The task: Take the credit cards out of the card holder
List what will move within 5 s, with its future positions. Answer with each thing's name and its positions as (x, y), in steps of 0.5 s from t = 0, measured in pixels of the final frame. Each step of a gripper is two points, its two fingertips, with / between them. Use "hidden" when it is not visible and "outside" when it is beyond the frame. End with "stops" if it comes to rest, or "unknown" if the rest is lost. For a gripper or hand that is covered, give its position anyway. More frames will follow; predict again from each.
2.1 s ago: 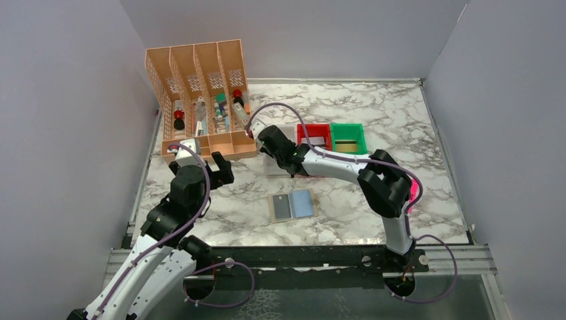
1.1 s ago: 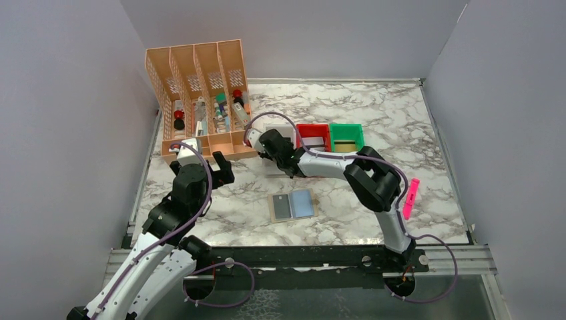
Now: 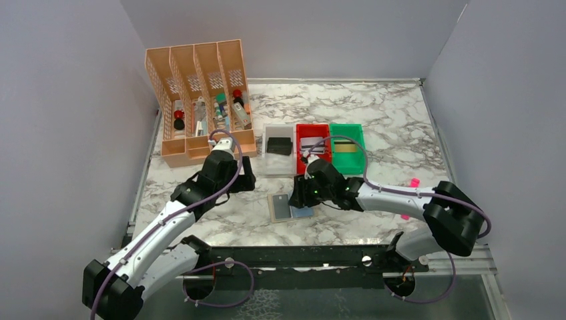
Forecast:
robot's left gripper: (232, 179)/(254, 178) (217, 171)/(241, 167) (215, 171)/(238, 167) (215, 171)/(238, 166) (229, 178)/(252, 175) (259, 186)/(275, 186) (271, 191)/(284, 190) (280, 201)/(293, 201) stops
robot's right gripper: (289, 203)/(297, 200) (276, 209)/(288, 203) (274, 210)/(286, 204) (280, 205)/(280, 205) (282, 206)/(282, 206) (284, 206)/(284, 206) (286, 205)/(286, 205) stops

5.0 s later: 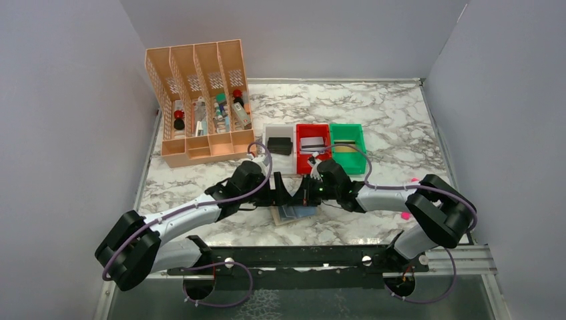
black credit card: (284, 209) (284, 211) (285, 211) (286, 210) (286, 211) (288, 211) (292, 211) (302, 210) stops
robot's left gripper: (276, 200)/(292, 199) (273, 196)/(290, 195) (282, 198)/(297, 198) (281, 201)/(296, 200) (285, 204)/(299, 203) (289, 203)/(301, 203) (297, 201)/(309, 201) (295, 199)/(307, 200) (290, 201)/(302, 201) (290, 203)/(303, 202) (292, 207)/(299, 205)
robot's right gripper: (289, 203)/(289, 203) (290, 204)/(290, 204) (291, 205)/(291, 205) (291, 205)/(291, 205) (291, 205)/(291, 205) (295, 202)/(297, 203) (314, 193)/(320, 194) (317, 196)/(321, 197) (304, 201)/(308, 201) stops

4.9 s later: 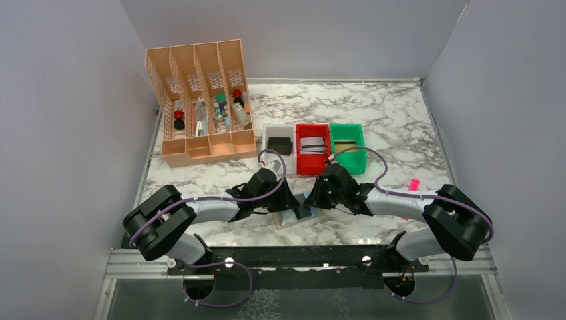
black credit card: (302, 210) (301, 207) (296, 207) (289, 202) (283, 195) (280, 187) (284, 186) (290, 190) stops
robot's left gripper: (291, 207)/(299, 205) (295, 208)/(296, 207) (292, 206)/(292, 206) (285, 201)/(285, 201) (281, 195)/(281, 195) (276, 187)/(276, 187) (282, 187)/(282, 187) (286, 190)/(286, 190) (287, 191)/(287, 191) (286, 190)/(286, 190) (277, 189)/(284, 189)
robot's right gripper: (306, 203)/(309, 203) (306, 202)/(310, 203) (307, 202)/(310, 203) (308, 203)/(312, 204) (302, 196)/(312, 197) (297, 197)/(307, 196) (292, 194)/(299, 193) (289, 193)/(294, 192) (295, 193)/(296, 193) stops

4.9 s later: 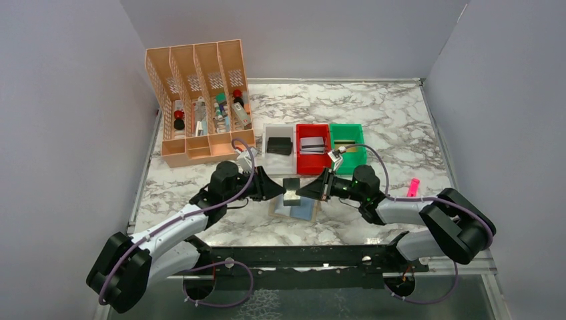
black credit card: (292, 192) (294, 190) (292, 174) (283, 151) (279, 150) hidden hidden hidden (279, 146) stops
robot's left gripper: (280, 189)/(285, 189) (264, 183)/(279, 183) (246, 175)/(268, 175) (230, 175)/(254, 172) (229, 182)/(253, 177) (228, 182)/(252, 178) (228, 183)/(252, 178) (231, 186)/(254, 180) (258, 190)/(275, 188) (278, 206)/(288, 206) (277, 200)/(287, 201)
robot's right gripper: (297, 193)/(297, 193) (299, 194)/(299, 194) (299, 178)/(299, 178) (282, 145)/(282, 145) (277, 143)/(277, 143) (278, 137)/(278, 137) (276, 150)/(279, 143) (279, 148)/(286, 143) (301, 197)/(310, 196) (294, 200)/(301, 200) (305, 192)/(317, 191)

